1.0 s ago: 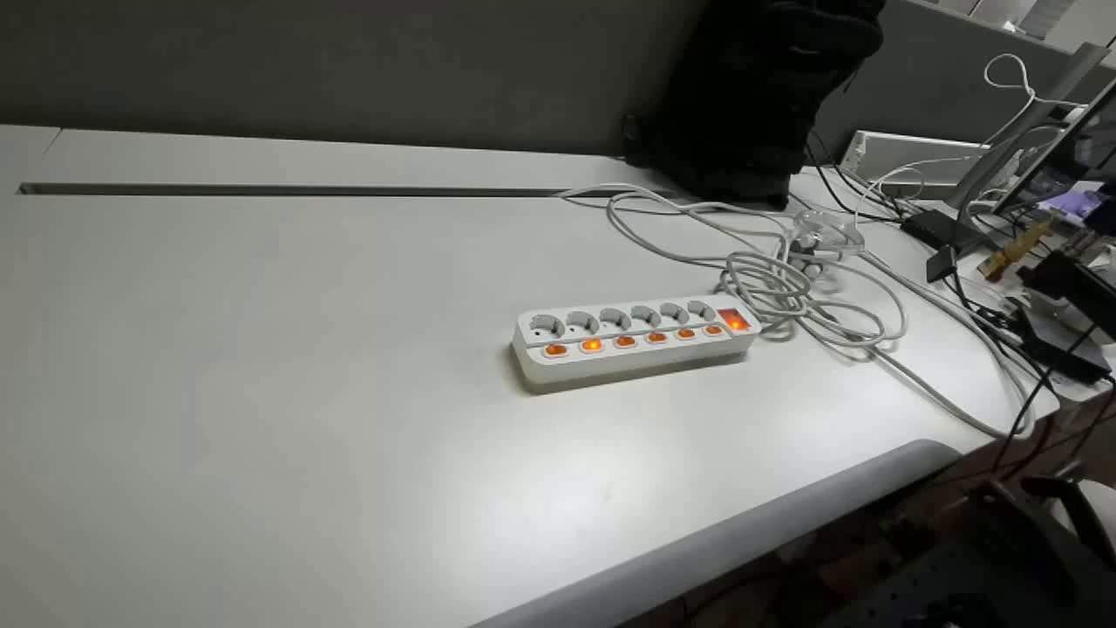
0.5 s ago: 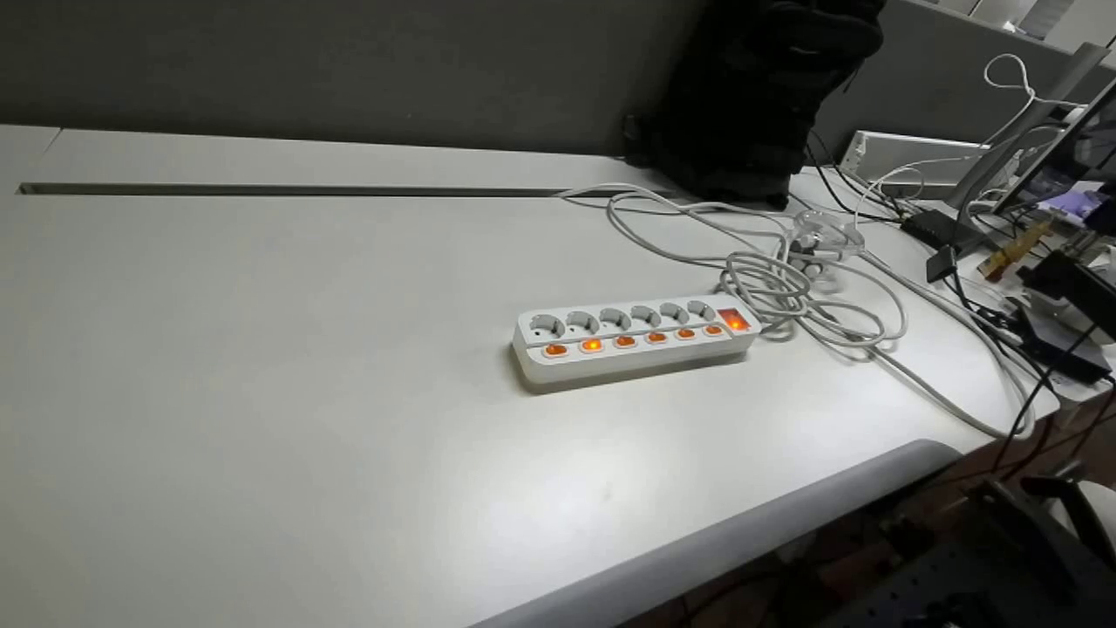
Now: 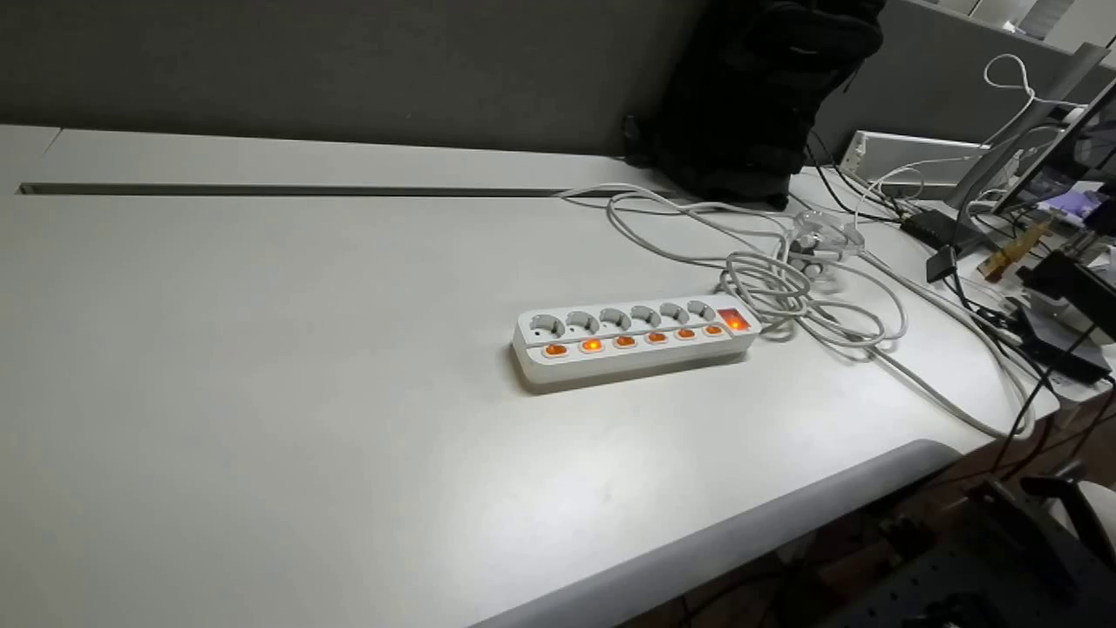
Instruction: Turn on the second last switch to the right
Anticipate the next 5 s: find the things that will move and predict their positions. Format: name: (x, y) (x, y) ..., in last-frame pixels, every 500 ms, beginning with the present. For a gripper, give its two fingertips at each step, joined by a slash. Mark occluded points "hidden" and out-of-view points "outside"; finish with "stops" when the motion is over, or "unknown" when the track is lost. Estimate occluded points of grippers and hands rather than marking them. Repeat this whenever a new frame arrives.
black robot gripper: outside (738, 99)/(868, 101) (730, 153)/(818, 151) (740, 178)/(771, 176) (747, 190)/(760, 190) (739, 227)/(752, 228) (725, 280)/(737, 282) (712, 316)/(724, 318) (699, 330)/(711, 331) (689, 337)/(701, 339) (683, 338)/(695, 340)

